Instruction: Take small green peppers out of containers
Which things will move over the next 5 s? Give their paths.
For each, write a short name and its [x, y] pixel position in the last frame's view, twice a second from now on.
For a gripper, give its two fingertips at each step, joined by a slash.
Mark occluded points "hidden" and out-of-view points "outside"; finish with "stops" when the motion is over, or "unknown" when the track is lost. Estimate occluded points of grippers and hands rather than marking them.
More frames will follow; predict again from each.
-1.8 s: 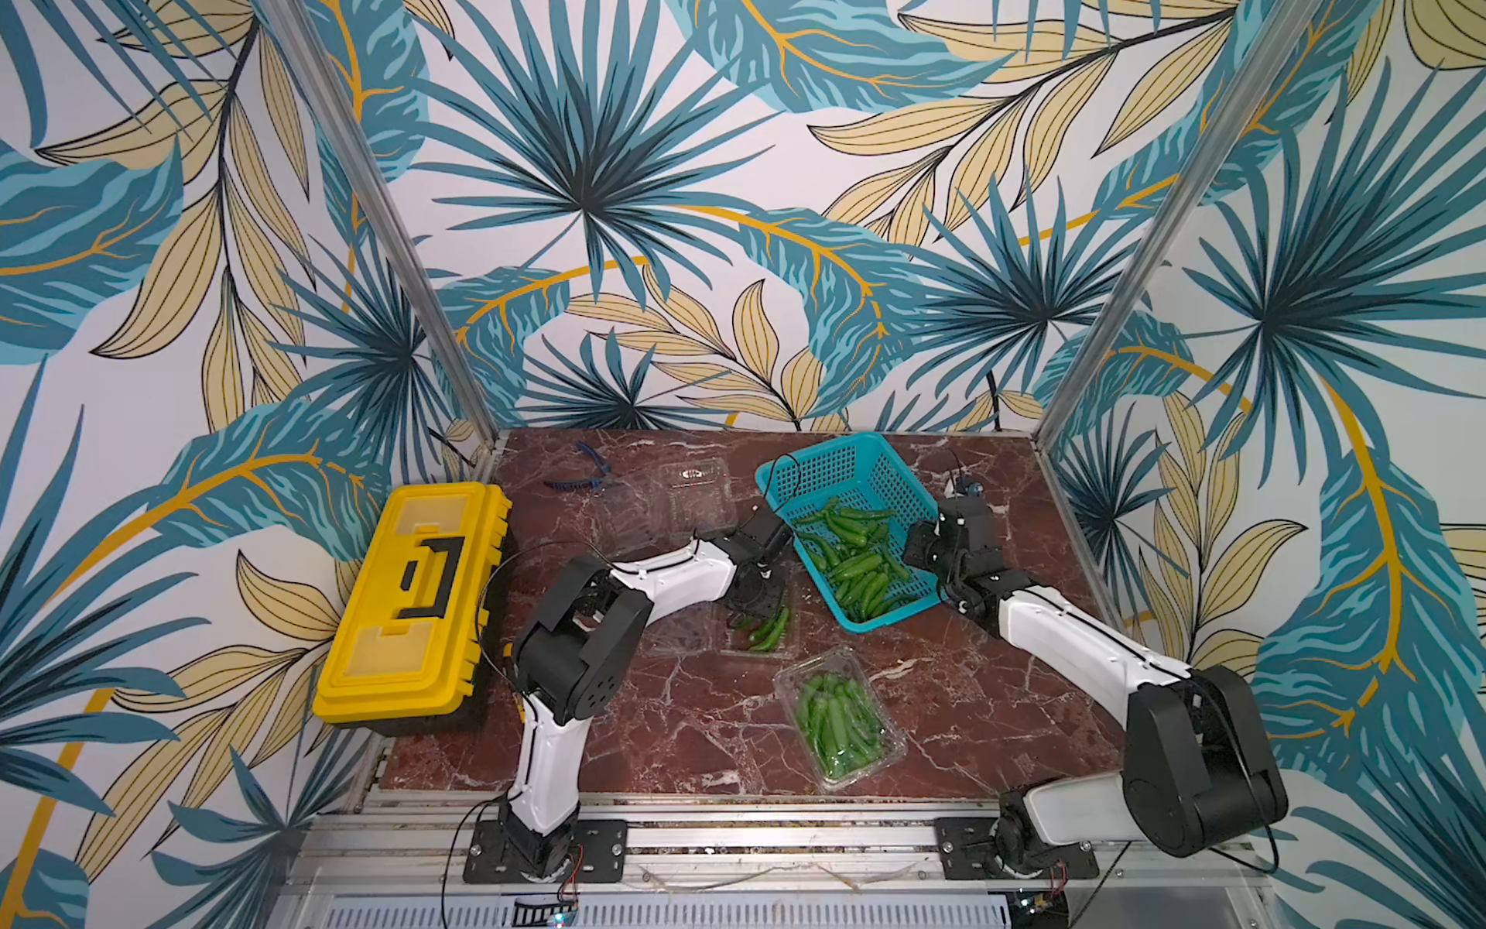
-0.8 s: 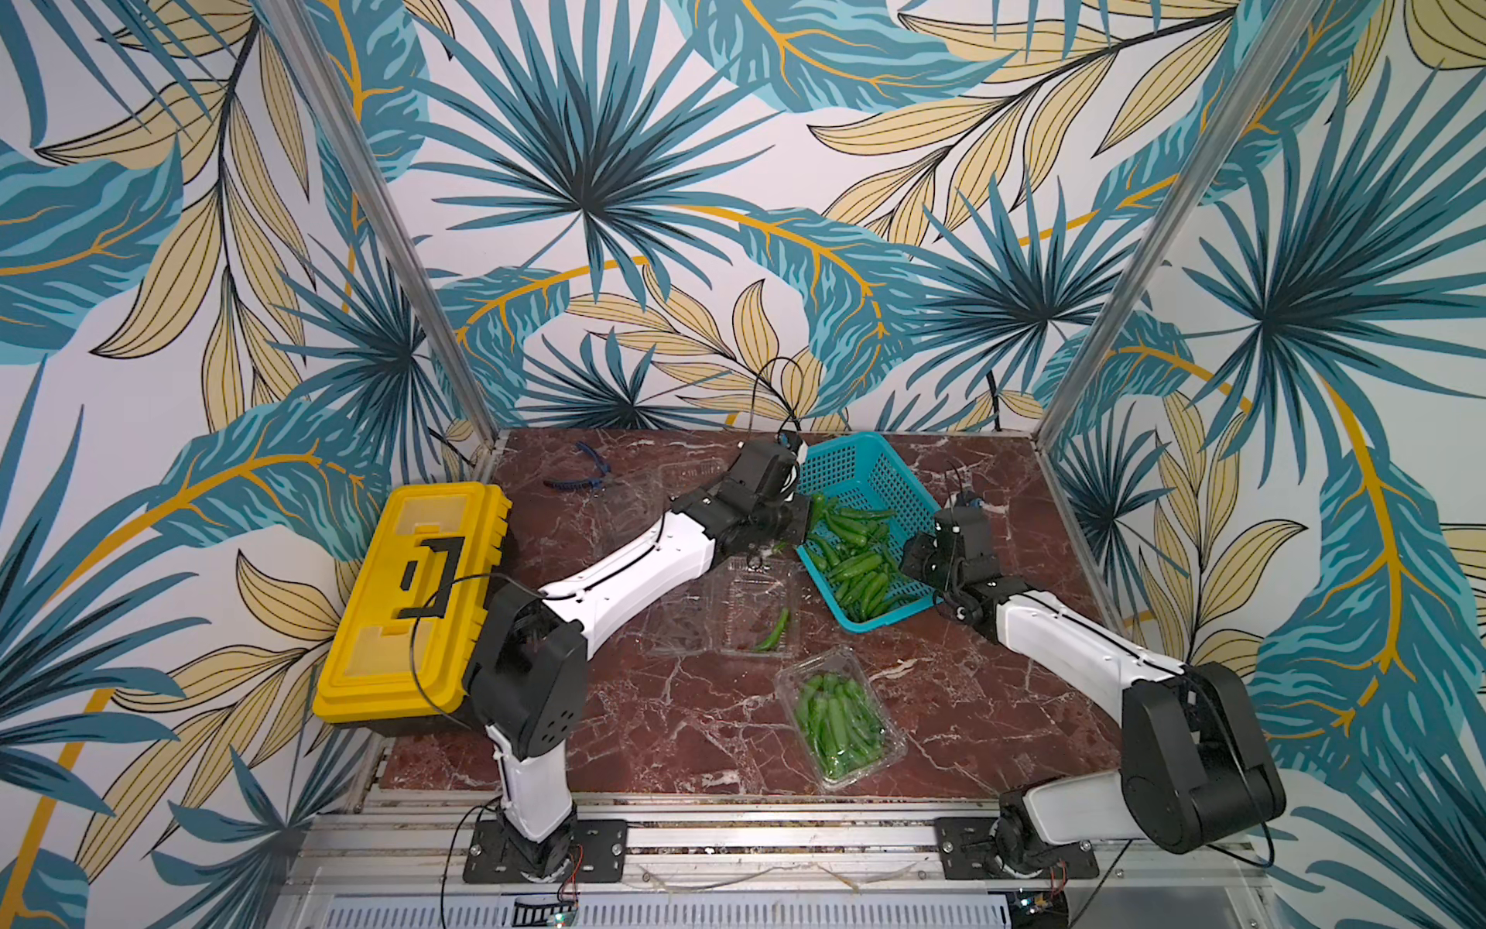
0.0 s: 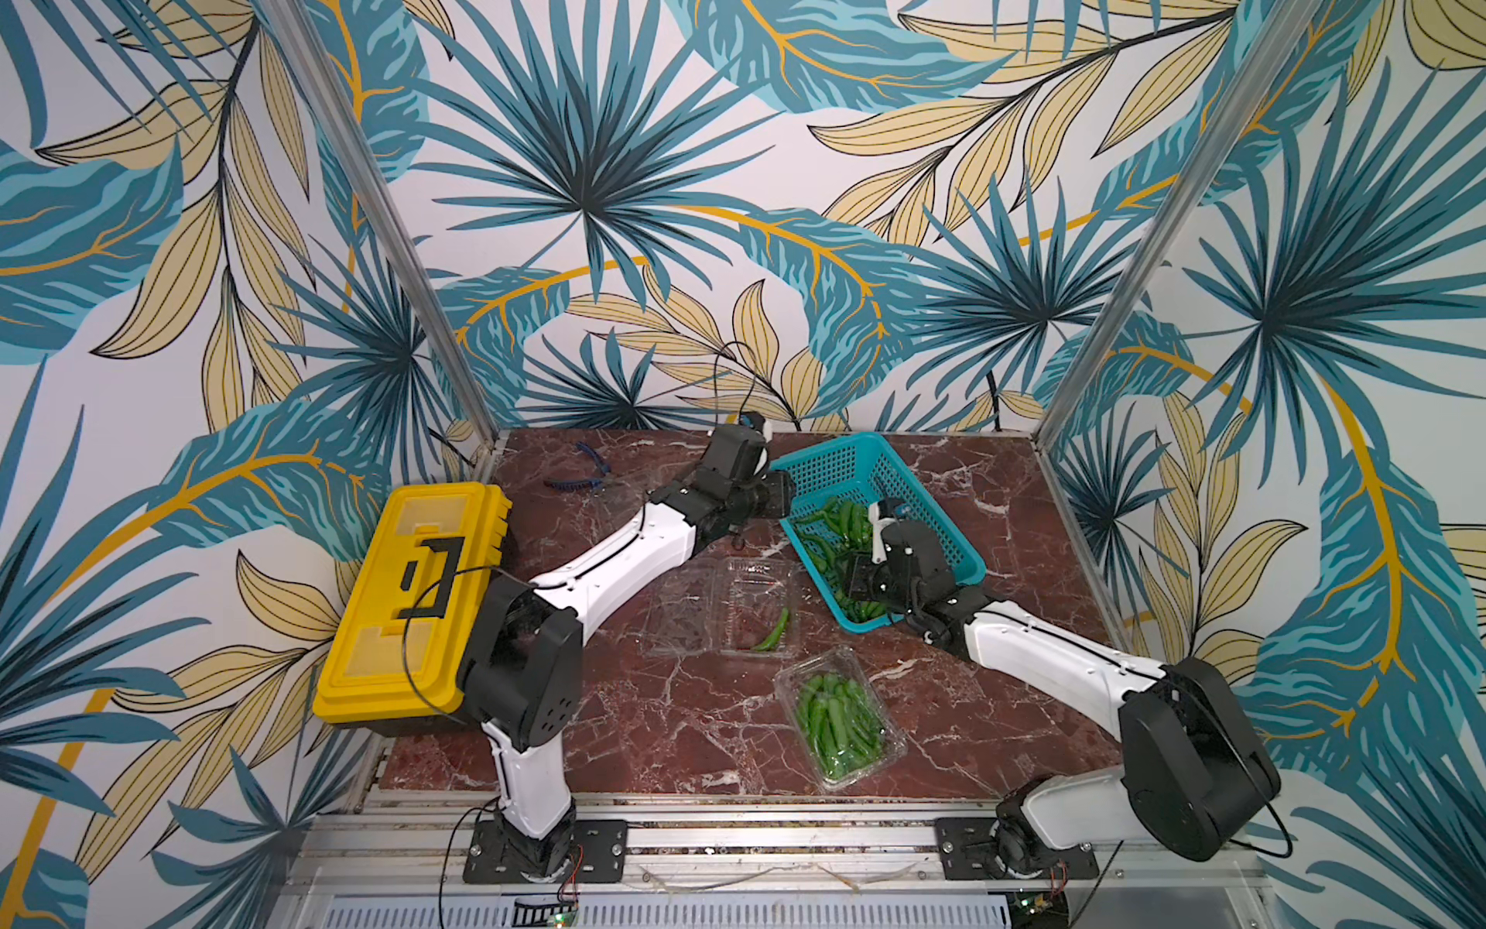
open clear clamshell container: [717, 608] [717, 608] [725, 613] [732, 617] [730, 615] [717, 615] [712, 619] [712, 632] [715, 653] stops
small green pepper: [776, 632] [776, 634] [783, 639] [788, 642] [783, 639] [771, 634] [767, 635] [762, 630] [761, 593] [814, 562] [849, 571]
left gripper: [783, 513]/[787, 485] [703, 555]/[720, 539] [702, 557]/[718, 540] [701, 557]/[717, 541] [701, 557]/[717, 541] [701, 557]/[717, 541] [701, 557]/[717, 541] [701, 557]/[717, 541] [713, 556]/[726, 536] [715, 570]/[728, 552] [691, 602]/[705, 595]
right gripper: [850, 592]/[854, 567] [759, 636]/[743, 613] [770, 641]/[754, 619] [777, 644]/[760, 625] [773, 641]/[757, 623] [765, 635]/[750, 619] [763, 635]/[750, 620] [760, 631]/[748, 619] [762, 599]/[754, 586] [814, 570]/[813, 552] [842, 574]/[846, 550]

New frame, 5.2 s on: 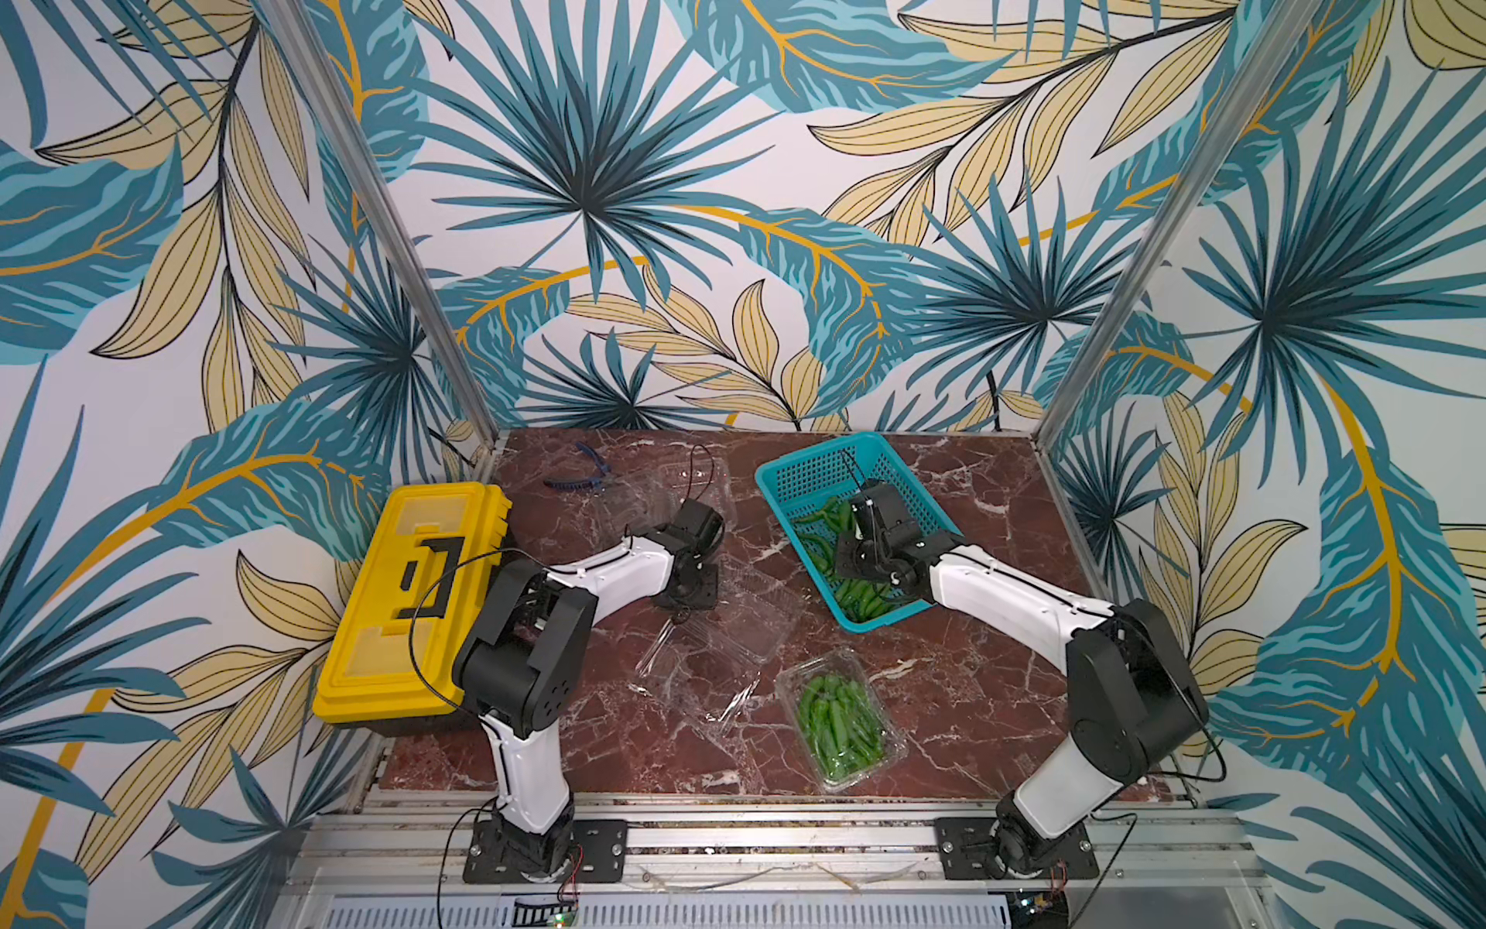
teal plastic basket: [864, 527] [857, 532] [857, 532] [857, 532] [888, 513] stops
open clear clamshell container: [715, 653] [685, 629] stops
clear clamshell pack of green peppers: [838, 720] [838, 720] [838, 720] [838, 720] [838, 720] [838, 720] [831, 720] [810, 664] [805, 646] stops
small green pepper: [840, 527] hidden hidden hidden [866, 511] stops
small green pepper: [847, 574] [838, 581] hidden hidden hidden [889, 550] [889, 550] hidden hidden hidden hidden
small green pepper: [850, 711] [850, 711] [850, 711] [850, 711] [850, 711] [850, 711] [841, 711] [821, 657] [817, 639] stops
small green pepper: [833, 706] [833, 706] [833, 706] [833, 706] [833, 706] [833, 706] [826, 706] [808, 652] [803, 634] stops
left gripper: [680, 615]/[694, 613] [641, 595]/[657, 592] [627, 569]/[648, 557] [641, 557]/[666, 541] [745, 579]/[757, 557] [789, 592]/[800, 571] [794, 595]/[806, 574] [785, 591]/[798, 570] [779, 588]/[792, 567] stops
right gripper: [838, 574]/[843, 546] [820, 597]/[820, 569] [787, 604]/[785, 578] [766, 599]/[762, 574] [826, 619]/[823, 591] [838, 663]/[840, 641] [833, 674]/[837, 656] [822, 627]/[823, 611] [824, 616]/[824, 598] stops

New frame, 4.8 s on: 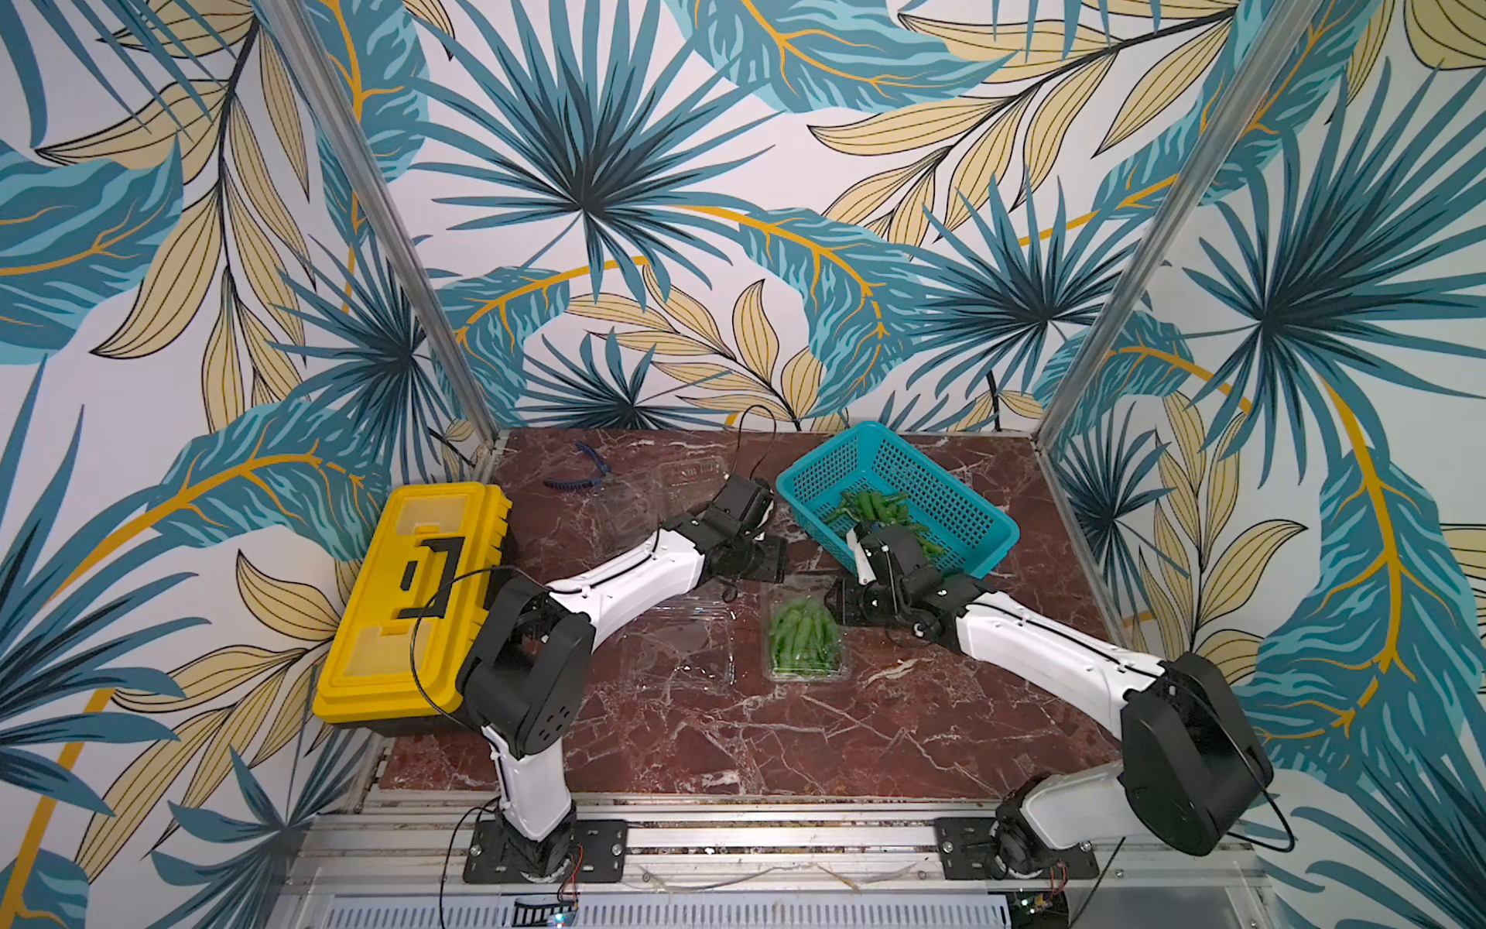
clear clamshell pack of green peppers: [803, 636] [798, 635] [795, 633] [782, 617] [772, 604] [772, 604] [769, 604] stops
small green pepper: [815, 632] [810, 630] [807, 628] [793, 614] [784, 602] [784, 602] [780, 602] stops
small green pepper: [801, 625] [796, 623] [793, 621] [781, 607] [772, 595] [772, 595] [769, 595] stops
right gripper: [831, 618]/[831, 595] [816, 626]/[816, 605] [809, 625]/[809, 606] [802, 604]/[803, 587] [804, 584]/[806, 566] [811, 586]/[813, 567] [803, 588]/[806, 571] stops

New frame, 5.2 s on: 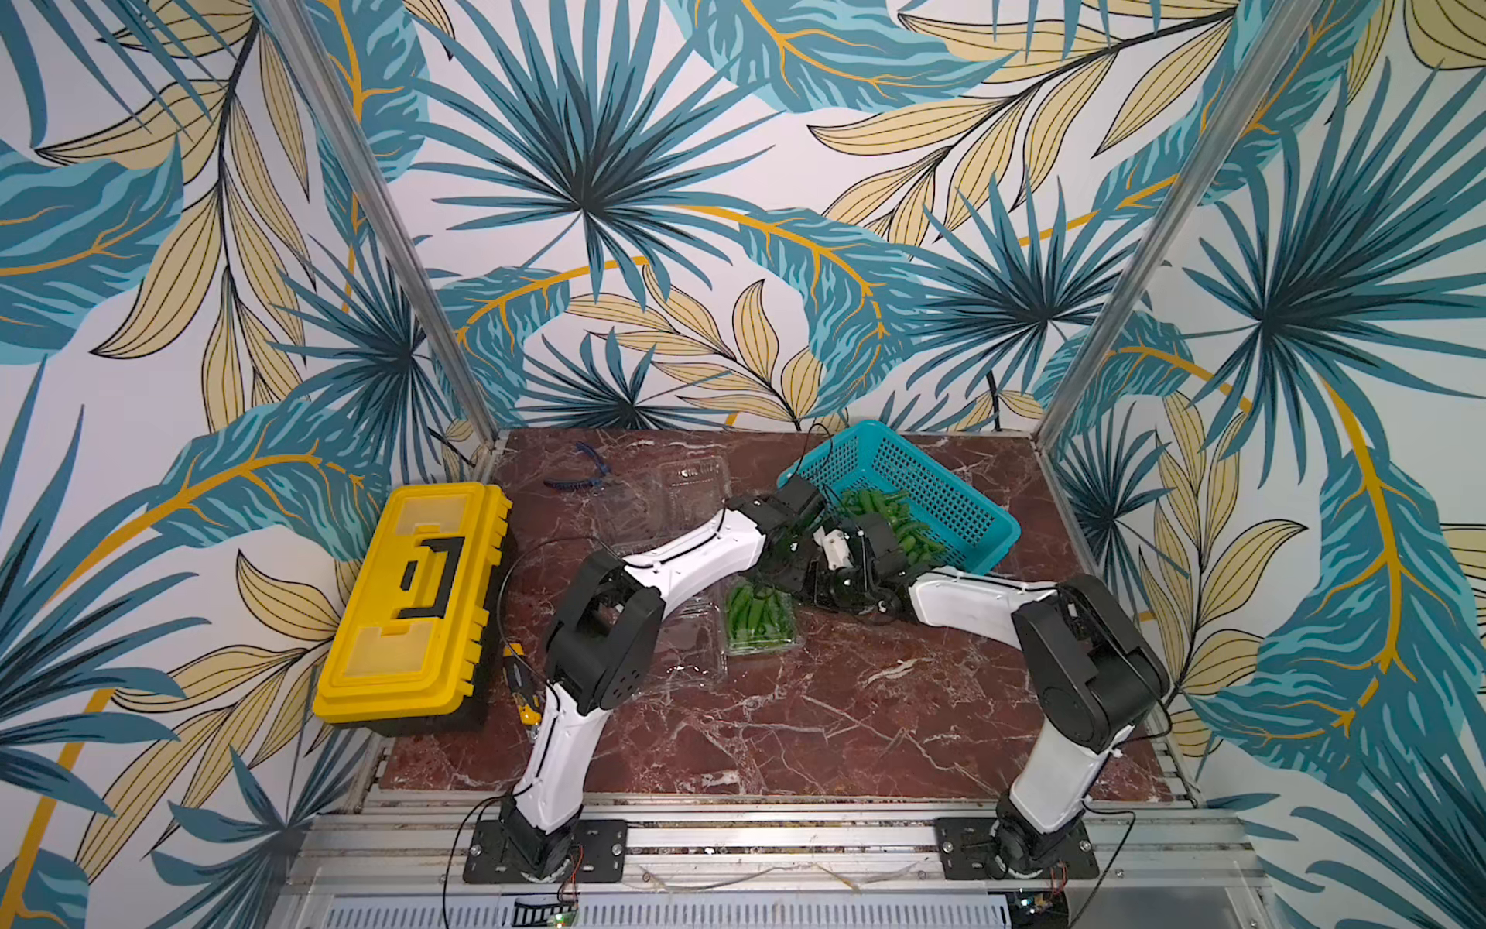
small green pepper: [771, 606] [769, 604] [769, 597] [777, 595] [784, 596] [787, 597] [787, 597] [792, 597] [796, 590] [789, 550] [875, 499]
left gripper: [785, 588]/[799, 581] [783, 590]/[796, 583] [794, 578]/[806, 567] [776, 565]/[784, 544] [751, 555]/[755, 527] [703, 548]/[708, 516] [729, 571]/[734, 546] [738, 567]/[743, 541] [755, 569]/[759, 543] [759, 569]/[764, 543] [764, 571]/[771, 548]
right gripper: [799, 597]/[801, 581] [799, 597]/[801, 581] [799, 597]/[801, 581] [803, 597]/[805, 580] [808, 597]/[811, 579] [813, 597]/[813, 569] [789, 611]/[785, 583] [785, 611]/[783, 588] [799, 599]/[799, 581] [796, 574]/[796, 557] [880, 543]/[882, 516]

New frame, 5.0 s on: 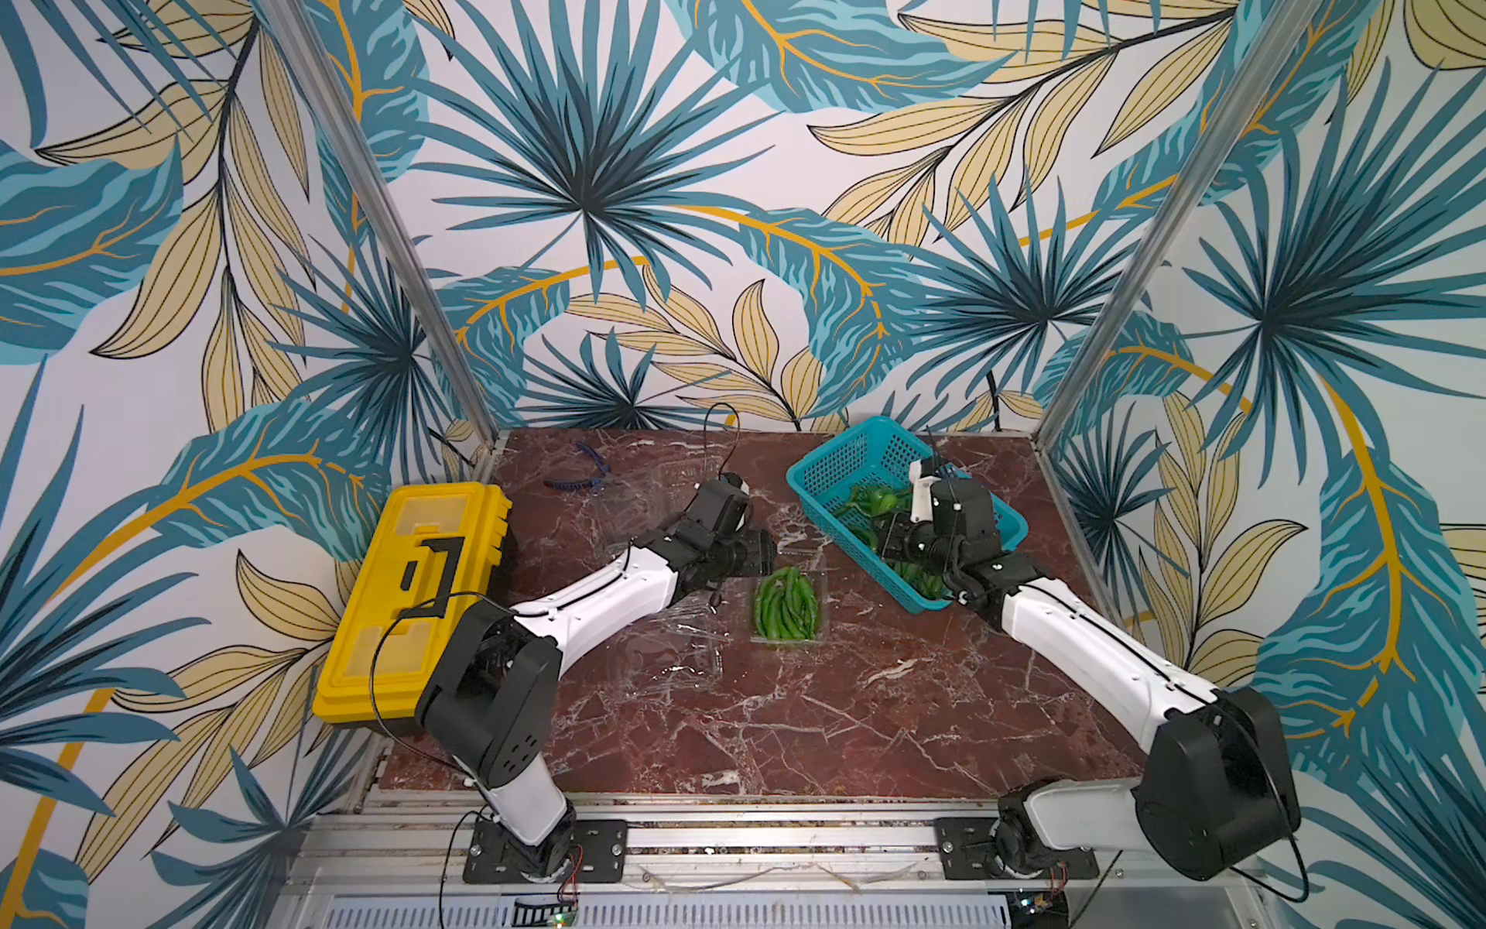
teal plastic basket: [906, 506] [899, 516] [899, 518] [899, 518] [893, 524] [882, 539] stops
small green pepper: [878, 509] [871, 516] [871, 516] [871, 516] [864, 519] [851, 529] [847, 536] [847, 536] hidden hidden [847, 536]
small green pepper: hidden [892, 557] [892, 557] [892, 557] [892, 557] hidden hidden [845, 583] stops
small green pepper: [875, 499] [868, 504] [868, 504] [868, 504] [864, 508] [854, 517] [852, 525] [852, 525] hidden hidden [852, 525]
left gripper: [764, 571]/[771, 548] [789, 581]/[801, 557] [789, 590]/[808, 576] [776, 597]/[801, 590] [774, 597]/[795, 593] [772, 594]/[788, 591] [782, 572]/[796, 564] [816, 533]/[828, 521] [843, 550]/[860, 537] [821, 557]/[842, 545] [756, 579]/[777, 573]
right gripper: [880, 543]/[882, 516] [885, 583]/[882, 560] [899, 576]/[896, 553] [901, 571]/[901, 548] [875, 578]/[876, 557] [836, 583]/[839, 565] [834, 582]/[837, 564] [860, 580]/[865, 556] [876, 586]/[880, 563] [872, 586]/[877, 564] [854, 584]/[858, 562]

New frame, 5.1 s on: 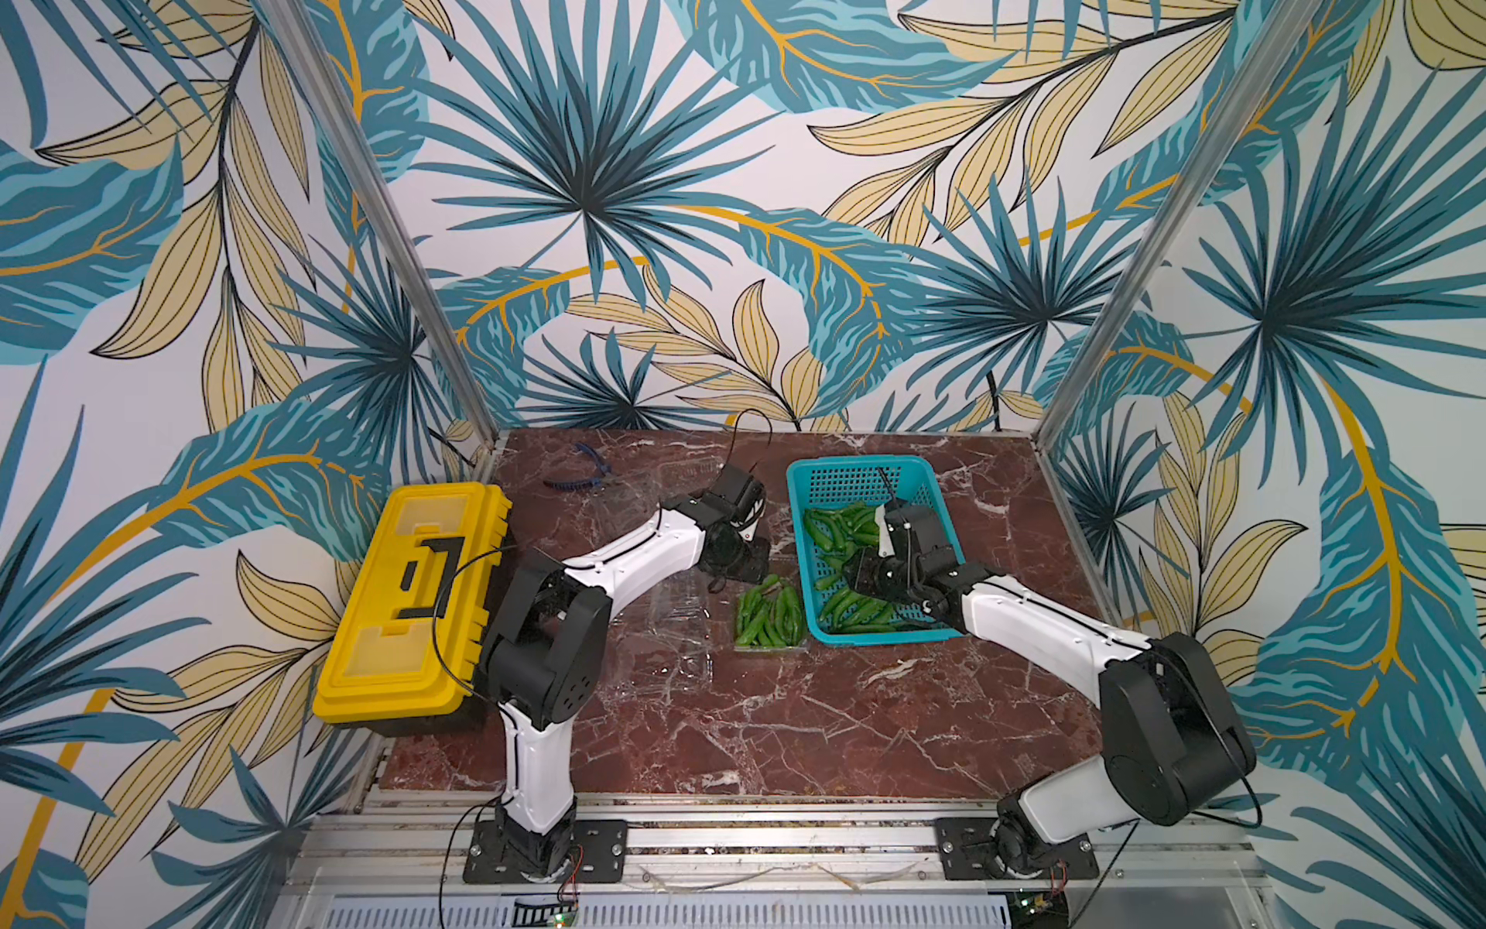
small green pepper: [766, 595] [766, 595] [766, 595] [764, 581] [827, 533] [856, 563] [854, 564] hidden hidden hidden hidden
left gripper: [743, 583]/[764, 578] [752, 594]/[777, 589] [759, 595]/[776, 592] [759, 578]/[773, 576] [822, 537]/[834, 528] [849, 554]/[868, 541] [825, 547]/[843, 529] [716, 537]/[723, 509] [721, 548]/[728, 521] stops
right gripper: [850, 583]/[854, 562] [850, 583]/[854, 562] [850, 583]/[854, 562] [850, 583]/[854, 562] [872, 581]/[876, 558] [889, 593]/[894, 567] [867, 603]/[869, 577] [775, 620]/[765, 595] [767, 628]/[753, 605] stops

